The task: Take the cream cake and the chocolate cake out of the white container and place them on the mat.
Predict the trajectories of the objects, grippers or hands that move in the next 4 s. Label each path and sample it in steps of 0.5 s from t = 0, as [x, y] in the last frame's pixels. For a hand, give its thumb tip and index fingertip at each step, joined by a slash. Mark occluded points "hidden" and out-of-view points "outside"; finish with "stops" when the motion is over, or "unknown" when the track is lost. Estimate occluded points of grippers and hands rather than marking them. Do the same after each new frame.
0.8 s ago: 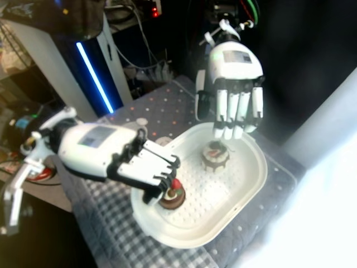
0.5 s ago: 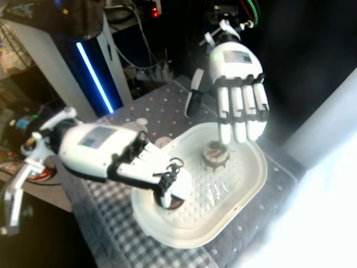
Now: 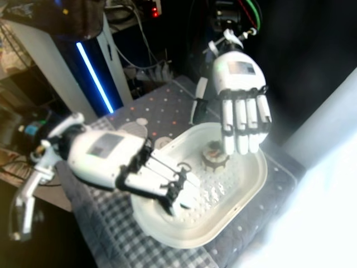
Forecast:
chocolate cake with red berry: [172, 195] hidden hidden hidden [166, 186] [147, 165] [139, 156] [137, 154] [136, 153]
cream cake with chocolate drizzle: [215, 156] [215, 156] [217, 152] [220, 149] [217, 139] [207, 119] [197, 113] [186, 116] [175, 118]
white oval container: [199, 185] [199, 185] [201, 185] [203, 184] [205, 184] [205, 184] [206, 186] [208, 188] [210, 190]
left robot hand: [155, 159]/[198, 184] [170, 179]/[210, 200] [169, 180]/[200, 197] [167, 182]/[190, 194] [158, 175]/[176, 183] [136, 154]/[154, 159] [124, 142]/[141, 149] [118, 134]/[135, 148] [113, 126]/[129, 147]
right robot hand: [194, 123]/[229, 153] [193, 130]/[229, 167] [198, 134]/[227, 162] [203, 138]/[225, 157] [202, 132]/[218, 144] [191, 112]/[201, 120] [181, 102]/[193, 113] [171, 99]/[190, 119] [161, 97]/[187, 125]

